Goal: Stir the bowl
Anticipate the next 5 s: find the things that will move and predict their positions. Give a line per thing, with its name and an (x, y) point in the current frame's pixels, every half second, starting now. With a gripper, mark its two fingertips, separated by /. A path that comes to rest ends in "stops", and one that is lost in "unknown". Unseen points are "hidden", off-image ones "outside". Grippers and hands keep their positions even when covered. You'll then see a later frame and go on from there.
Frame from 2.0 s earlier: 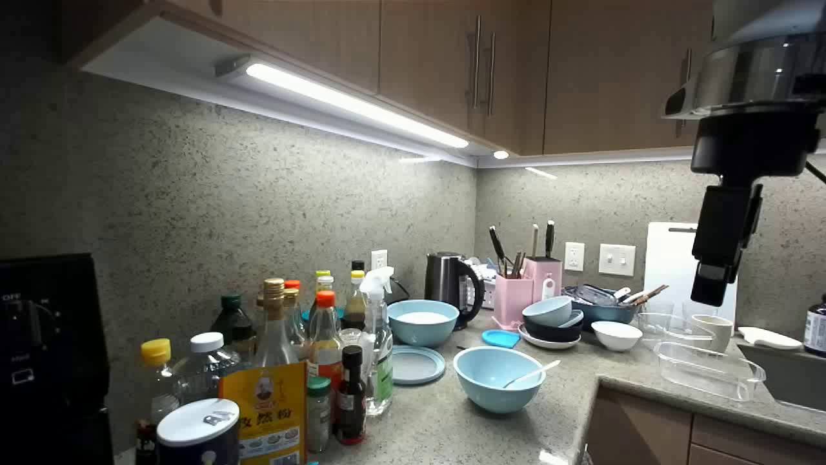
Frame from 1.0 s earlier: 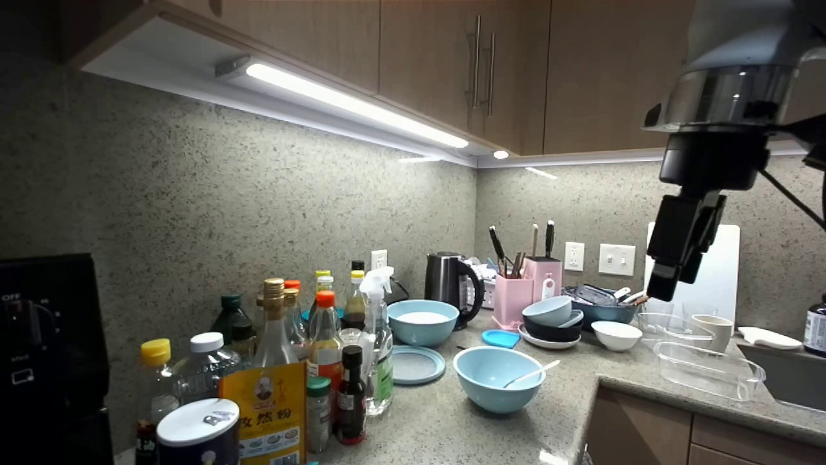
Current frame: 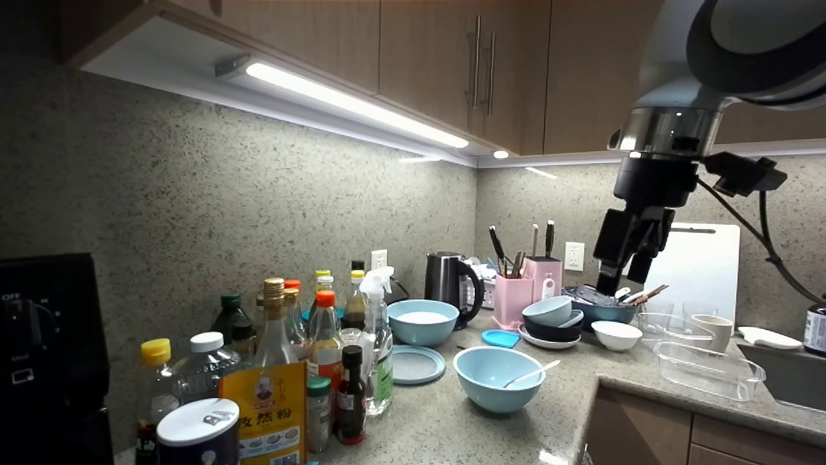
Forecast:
gripper: (636, 282)/(607, 292) (603, 292)/(574, 301) (582, 296)/(554, 305) (582, 306)/(553, 316) (565, 329)/(538, 339) (555, 336)/(530, 348) (568, 349)/(558, 363) (569, 352)/(561, 367) (551, 351)/(549, 368) (556, 367)/(555, 380) (557, 373)/(557, 378)

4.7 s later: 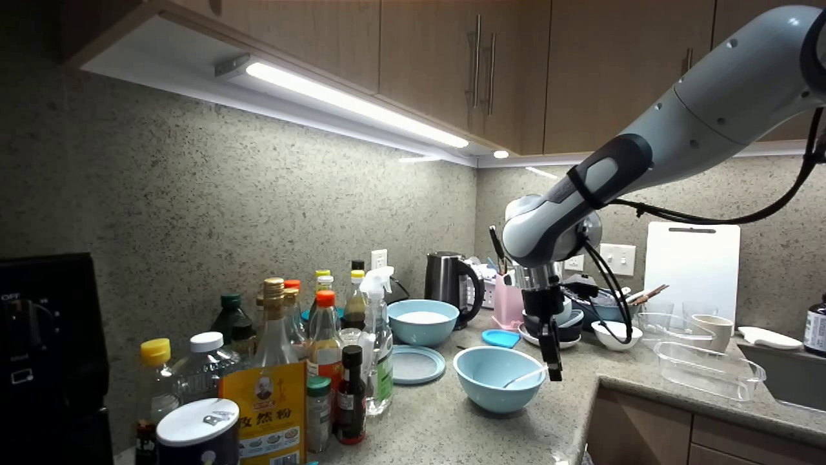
metal spoon: (521, 378) (512, 373) (506, 358) (507, 331) (514, 337) (517, 340) (514, 348) (509, 353) (503, 346) (490, 346) (480, 348)
gripper: (557, 371)/(556, 381) (556, 372)/(555, 375) (546, 352)/(545, 355) (546, 328)/(544, 332) (553, 331)/(551, 335) (560, 328)/(558, 332) (562, 343)/(561, 347) (549, 342)/(548, 346) (548, 336)/(546, 340) (543, 334)/(542, 337) (515, 339)/(514, 343)

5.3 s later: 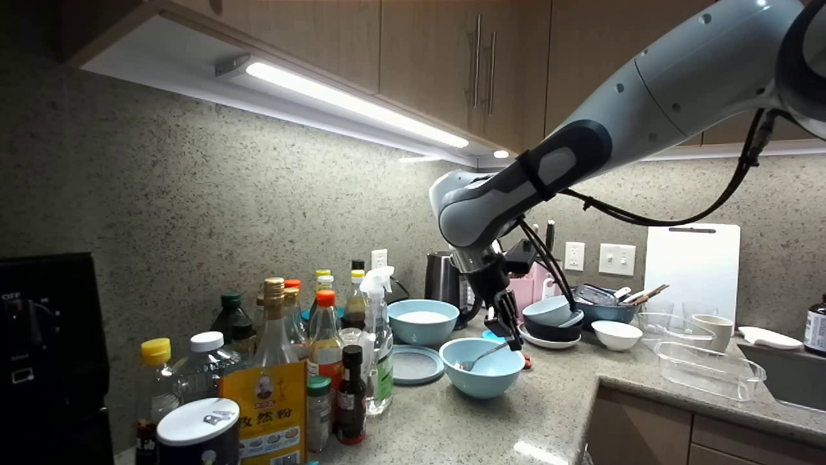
metal spoon: (484, 355) (504, 357) (518, 342) (499, 340) (474, 349) (477, 351) (507, 349) (512, 339) (494, 336) (475, 343) (477, 344)
gripper: (518, 344)/(517, 348) (543, 343)/(541, 347) (557, 330)/(555, 334) (536, 329)/(535, 333) (504, 335)/(504, 340) (509, 335)/(509, 340) (542, 333)/(541, 337) (552, 326)/(551, 331) (532, 321)/(532, 326) (507, 325)/(507, 329) (497, 328)/(497, 333)

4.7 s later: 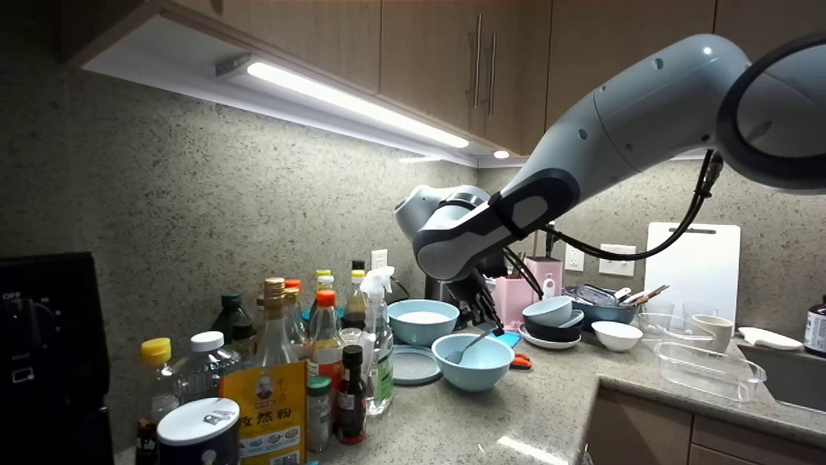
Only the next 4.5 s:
metal spoon: (469, 346) (481, 344) (494, 341) (482, 346) (471, 351) (475, 341) (490, 323) (493, 340) (475, 359) (480, 369)
gripper: (500, 328)/(500, 333) (500, 326)/(501, 331) (530, 321)/(531, 325) (542, 331)/(542, 336) (509, 342)/(509, 347) (499, 322)/(499, 327) (522, 305)/(522, 310) (531, 323)/(530, 328) (495, 343)/(494, 350) (466, 324)/(458, 341)

